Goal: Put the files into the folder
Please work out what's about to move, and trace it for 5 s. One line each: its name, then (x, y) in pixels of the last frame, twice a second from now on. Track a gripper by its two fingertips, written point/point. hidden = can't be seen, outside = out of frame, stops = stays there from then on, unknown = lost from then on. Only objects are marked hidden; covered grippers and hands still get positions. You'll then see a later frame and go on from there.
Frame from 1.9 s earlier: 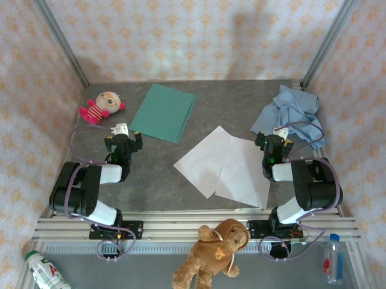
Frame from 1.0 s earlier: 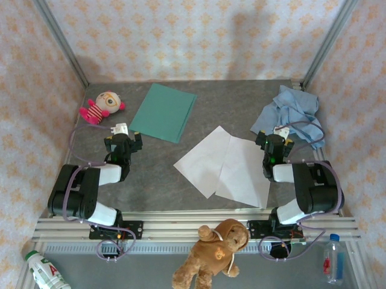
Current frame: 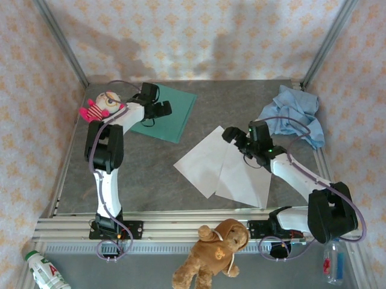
green folder: (164, 113) (166, 114) (174, 125) (174, 125) (174, 125) (173, 125) (171, 125) (170, 125) stops
robot's left gripper: (148, 115)/(166, 110) (155, 124)/(172, 118) (164, 135)/(182, 128) (145, 122)/(163, 113) (135, 127)/(151, 119) (138, 130)/(154, 122) (143, 132)/(156, 125) (144, 134)/(157, 127) (143, 135)/(157, 128) (141, 134)/(158, 125) (136, 127)/(154, 120)
robot's right gripper: (226, 134)/(241, 145) (216, 137)/(231, 147) (206, 132)/(221, 142) (188, 123)/(201, 132) (185, 125)/(197, 132) (186, 129)/(198, 135) (184, 128)/(196, 134) (181, 128)/(193, 134) (179, 128)/(191, 134) (175, 118)/(186, 125) (171, 115)/(182, 123)

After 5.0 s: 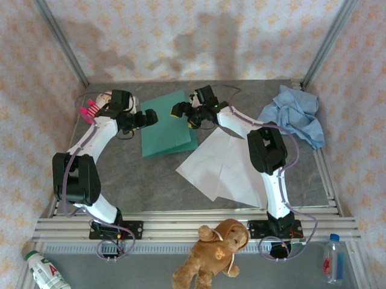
green folder: (168, 124) (165, 123) (164, 122) (161, 121) (159, 119) (168, 119) (171, 116) (175, 115) (179, 115) (179, 118) (178, 119)
robot's left gripper: (136, 126)/(154, 120) (141, 138)/(161, 136) (157, 136)/(177, 144) (156, 133)/(170, 138) (159, 131)/(163, 132) (158, 126)/(158, 126) (153, 121)/(153, 121) (157, 120)/(157, 120) (164, 118)/(164, 118) (158, 119)/(158, 119) (149, 125)/(149, 125)
robot's right gripper: (171, 115)/(182, 123) (168, 113)/(179, 121) (161, 107)/(171, 116) (159, 105)/(169, 115) (158, 103)/(168, 112) (173, 99)/(185, 108) (194, 109)/(205, 120) (197, 111)/(208, 121) (200, 110)/(212, 121) (203, 110)/(215, 121) (203, 111)/(215, 121)

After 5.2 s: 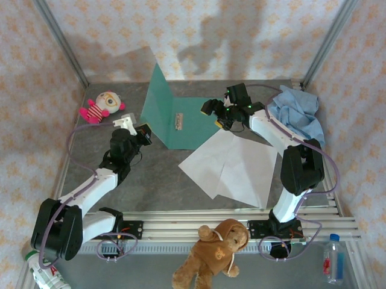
green folder: (179, 118) (178, 120) (177, 121) (177, 122) (177, 122) (179, 122) (185, 124) stops
white paper sheet: (218, 162) (219, 161) (220, 160) (220, 160) (220, 160) (222, 160) (226, 160) stops
robot's left gripper: (147, 124)/(147, 124) (139, 131)/(147, 127) (119, 135)/(134, 127) (154, 121)/(167, 118) (184, 128)/(194, 127) (201, 129)/(208, 129) (214, 132)/(219, 133) (210, 128)/(218, 130) (219, 135)/(228, 137) (233, 160)/(244, 163) (232, 160)/(243, 163)
robot's right gripper: (203, 112)/(215, 122) (204, 114)/(216, 124) (205, 115)/(217, 125) (207, 121)/(221, 130) (226, 132)/(240, 141) (235, 141)/(248, 151) (238, 144)/(252, 153) (238, 148)/(252, 157) (254, 155)/(266, 166) (264, 162)/(275, 176) (261, 165)/(271, 179)

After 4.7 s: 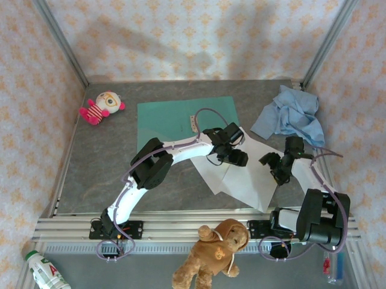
white paper sheet: (253, 172) (253, 172) (252, 171) (250, 170) (248, 169) (247, 168) (239, 152) (229, 132) (221, 116) (221, 117) (216, 122)
robot's left gripper: (232, 160)/(244, 163) (231, 161)/(243, 163) (231, 161)/(243, 163) (232, 160)/(243, 162) (233, 159)/(240, 160) (233, 158)/(234, 158) (232, 135)/(232, 135) (219, 107)/(219, 107) (222, 102)/(222, 102) (216, 109)/(216, 109) (200, 112)/(200, 112)
robot's right gripper: (263, 164)/(273, 177) (261, 165)/(271, 178) (260, 164)/(270, 177) (259, 163)/(269, 177) (259, 162)/(268, 176) (259, 160)/(269, 174) (256, 138)/(264, 153) (245, 126)/(247, 143) (238, 119)/(236, 139) (235, 111)/(230, 131) (237, 108)/(231, 125)

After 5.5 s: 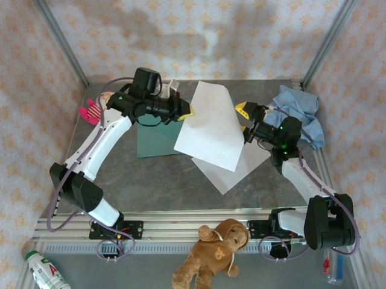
white paper sheet: (211, 127) (209, 127) (208, 130) (209, 130) (211, 126) (212, 123) (212, 123) (214, 123) (218, 121) (215, 113) (192, 107)
robot's left gripper: (193, 113)/(193, 113) (188, 116)/(188, 116) (189, 119)/(189, 119) (191, 116)/(191, 116) (191, 113)/(191, 113) (192, 109)/(192, 109) (193, 109)/(193, 109) (195, 108)/(195, 108) (184, 115)/(193, 108) (149, 131)/(163, 124) (124, 147)/(139, 139)
robot's right gripper: (236, 108)/(230, 125) (234, 109)/(229, 126) (233, 113)/(229, 127) (231, 118)/(230, 128) (230, 121)/(230, 127) (229, 124)/(229, 130) (229, 124)/(229, 129) (229, 124)/(229, 126) (232, 118)/(232, 118) (226, 108)/(227, 108) (188, 101)/(188, 101)

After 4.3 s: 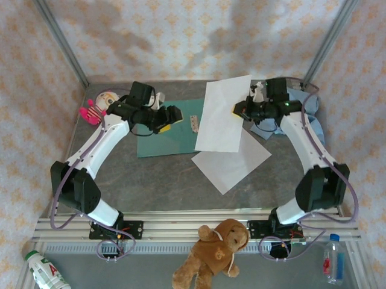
white paper sheet: (223, 114) (200, 109) (185, 106) (192, 110) (187, 110) (183, 111) (182, 109) (180, 109) (178, 111) (176, 114) (174, 115)
robot's left gripper: (170, 126)/(182, 119) (128, 142)/(143, 134) (126, 152)/(141, 144) (127, 156)/(142, 149) (127, 158)/(142, 150) (128, 158)/(143, 150) (128, 159)/(143, 151) (129, 161)/(143, 153) (128, 163)/(143, 155) stops
robot's right gripper: (232, 112)/(232, 112) (201, 100)/(202, 100) (192, 102)/(192, 102) (196, 101)/(196, 101) (191, 106)/(191, 106) (188, 106)/(188, 106) (186, 106)/(186, 106) (185, 107)/(185, 107) (182, 109)/(182, 109) (181, 110)/(181, 110) (178, 114)/(179, 114)

